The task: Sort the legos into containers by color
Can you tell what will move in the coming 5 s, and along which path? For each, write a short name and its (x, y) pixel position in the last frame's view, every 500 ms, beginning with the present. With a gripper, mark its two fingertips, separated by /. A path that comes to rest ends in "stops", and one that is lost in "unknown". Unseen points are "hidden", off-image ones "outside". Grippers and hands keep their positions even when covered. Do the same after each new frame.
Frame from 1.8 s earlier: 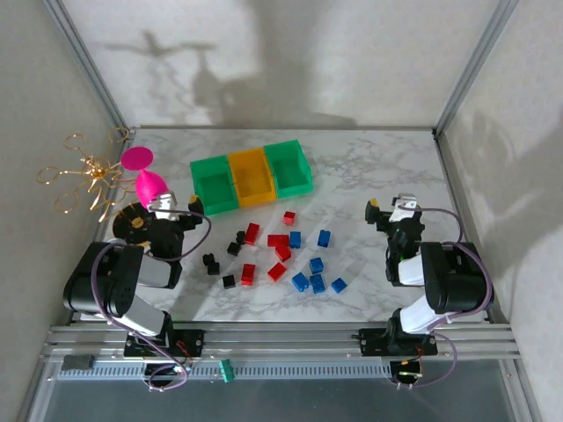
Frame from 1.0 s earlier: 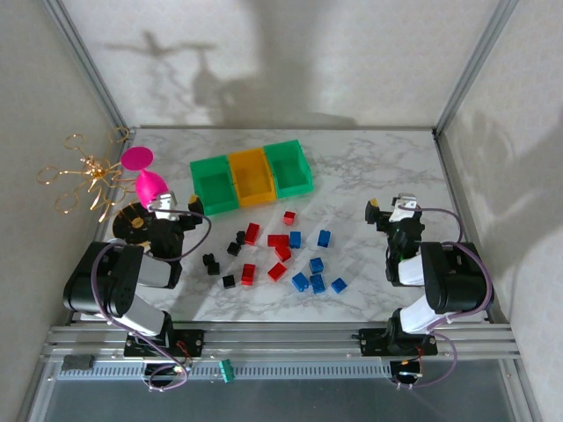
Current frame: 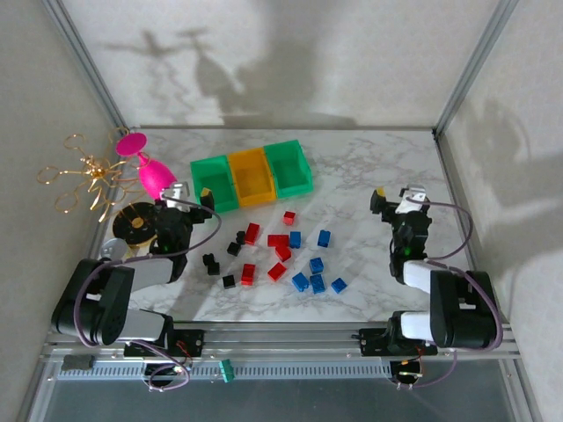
robot's left gripper: (172, 192)/(203, 190) (182, 199)/(213, 199) (194, 205)/(226, 209) (208, 209)/(238, 208) (224, 231)/(248, 228) (234, 229)/(251, 228) (234, 230)/(245, 230) (233, 233)/(242, 233) (235, 233)/(242, 232) (223, 193)/(229, 192) (216, 175)/(221, 173)
robot's right gripper: (382, 189)/(413, 194) (393, 181)/(422, 192) (398, 181)/(425, 198) (375, 191)/(401, 206) (329, 214)/(355, 221) (316, 221)/(342, 227) (313, 221)/(339, 227) (314, 221)/(340, 227) (314, 220)/(341, 225) (308, 207)/(333, 213) (306, 203)/(331, 209)

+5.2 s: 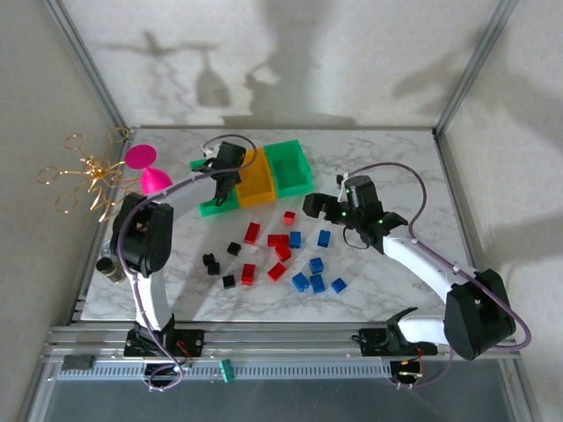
green and orange three-compartment bin: (252, 177) (263, 171) (271, 169) stops
robot's left gripper: (216, 174)/(222, 173) (231, 166)/(238, 164) (235, 165)/(248, 162) (227, 166)/(248, 161) (226, 209)/(248, 205) (223, 240)/(245, 237) (226, 250)/(245, 249) (230, 249)/(242, 249) (229, 236)/(240, 236) (235, 183)/(245, 182) (235, 172)/(246, 170)
robot's right gripper: (307, 203)/(332, 208) (309, 201)/(335, 207) (311, 200)/(338, 205) (312, 202)/(339, 206) (301, 227)/(327, 229) (292, 240)/(316, 243) (292, 239)/(316, 242) (292, 239)/(316, 242) (291, 235)/(315, 238) (299, 204)/(323, 210) (298, 200)/(323, 205)

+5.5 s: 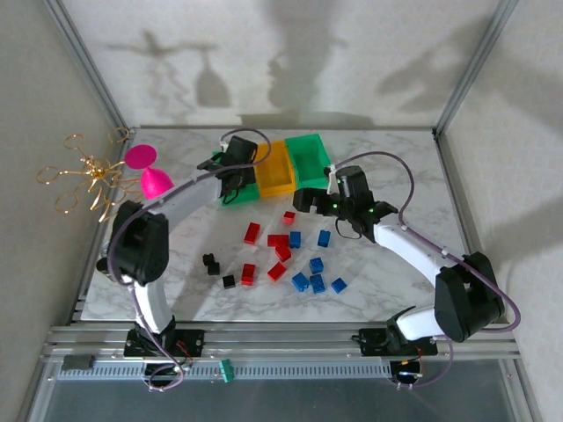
robot's left gripper: (232, 172)/(246, 170) (217, 211)/(234, 207) (198, 247)/(217, 240) (200, 261)/(217, 255) (202, 260)/(215, 256) (205, 250)/(214, 248) (221, 207)/(229, 204) (236, 175)/(244, 173) (235, 166)/(248, 163) (230, 176)/(246, 172) (207, 226)/(226, 221)
robot's right gripper: (296, 198)/(321, 201) (284, 230)/(310, 228) (268, 255)/(292, 248) (266, 257)/(291, 250) (266, 256)/(291, 250) (265, 252)/(290, 247) (283, 228)/(308, 227) (294, 210)/(319, 213) (295, 207)/(320, 210) (291, 211)/(317, 211) (274, 240)/(300, 235)

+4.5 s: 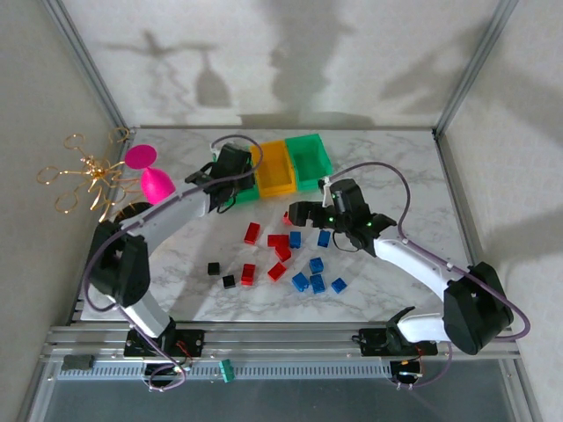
black lego brick: (214, 268) (214, 268) (214, 268) hidden hidden hidden hidden hidden hidden (246, 186) (246, 186)
robot's left gripper: (230, 176)/(246, 173) (207, 227)/(226, 221) (196, 257)/(215, 250) (203, 269)/(221, 263) (208, 269)/(220, 265) (213, 254)/(222, 251) (229, 208)/(238, 206) (231, 185)/(238, 183) (233, 171)/(246, 168) (227, 178)/(242, 175) (233, 226)/(253, 224)
robot's right gripper: (291, 211)/(317, 211) (274, 240)/(300, 236) (267, 251)/(292, 246) (266, 251)/(292, 247) (266, 251)/(292, 247) (268, 247)/(294, 244) (281, 223)/(307, 224) (287, 217)/(313, 220) (288, 218)/(313, 219) (288, 219)/(314, 219) (289, 244)/(314, 245)

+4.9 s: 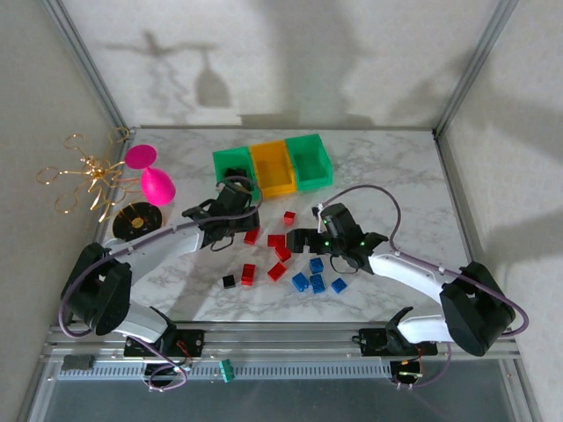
black lego brick: (229, 281) (229, 281) (229, 281) (229, 281) hidden hidden hidden hidden hidden (229, 186) hidden
robot's left gripper: (234, 218)/(252, 216) (237, 238)/(257, 237) (244, 237)/(259, 237) (243, 235)/(260, 235) (218, 266)/(238, 263) (221, 283)/(238, 280) (223, 281)/(232, 279) (227, 228)/(236, 226) (227, 180)/(236, 179) (226, 167)/(239, 165) (219, 173)/(238, 169)
robot's right gripper: (289, 240)/(314, 240) (286, 248)/(311, 249) (285, 247)/(311, 248) (284, 245)/(309, 245) (282, 245)/(307, 245) (281, 244)/(306, 244) (281, 244)/(306, 244) (287, 226)/(311, 229) (293, 213)/(317, 217) (293, 214)/(317, 218) (283, 212)/(311, 213)

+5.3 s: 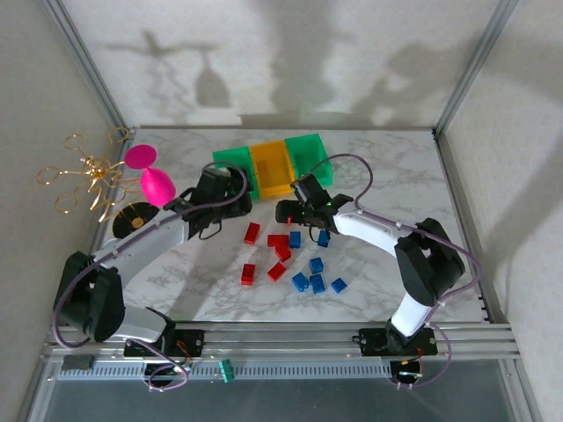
small red lego brick: (289, 218) (289, 218) (289, 218) (289, 218) hidden hidden hidden (268, 181) stops
robot's left gripper: (222, 204)/(245, 200) (218, 225)/(246, 220) (219, 227)/(247, 220) (220, 228)/(247, 220) (223, 219)/(251, 211) (225, 207)/(252, 197) (223, 203)/(250, 192) (226, 201)/(252, 191) (232, 216)/(257, 207) (217, 239)/(241, 228) (214, 244)/(238, 231)
robot's right gripper: (282, 214)/(310, 216) (283, 214)/(303, 217) (283, 213)/(298, 216) (287, 214)/(295, 215) (283, 191)/(292, 192) (279, 167)/(288, 166) (270, 161)/(283, 159) (271, 164)/(289, 161) (276, 205)/(297, 201) (267, 246)/(285, 241) (273, 252)/(289, 248)

